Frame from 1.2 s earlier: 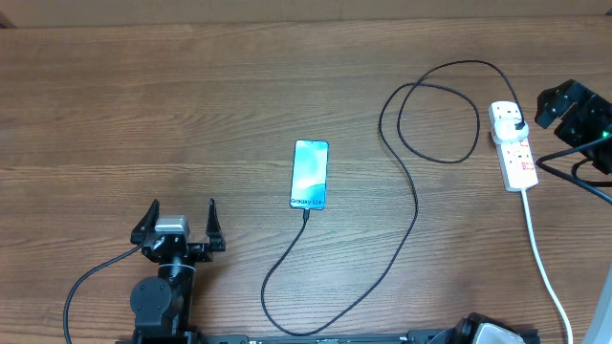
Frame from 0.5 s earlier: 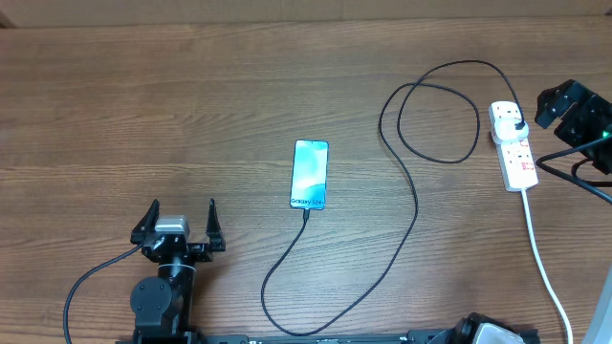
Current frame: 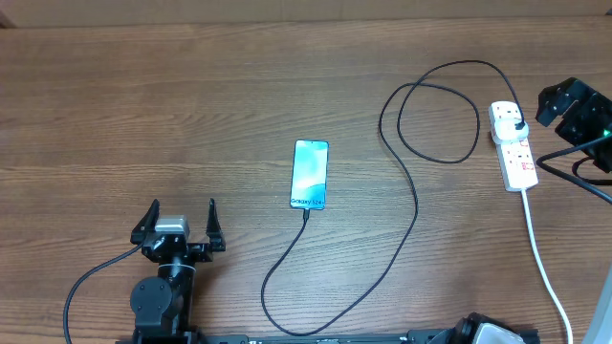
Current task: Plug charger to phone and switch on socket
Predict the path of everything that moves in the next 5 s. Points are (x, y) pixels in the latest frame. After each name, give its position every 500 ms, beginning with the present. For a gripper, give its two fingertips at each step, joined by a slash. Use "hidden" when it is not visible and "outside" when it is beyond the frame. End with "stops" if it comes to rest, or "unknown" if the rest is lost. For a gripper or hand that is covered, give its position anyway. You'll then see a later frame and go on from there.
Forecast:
robot's right gripper: (545, 96)/(595, 127) (515, 79)/(562, 98) (448, 130)/(495, 128) (431, 184)/(476, 179) (435, 194)/(480, 190) stops

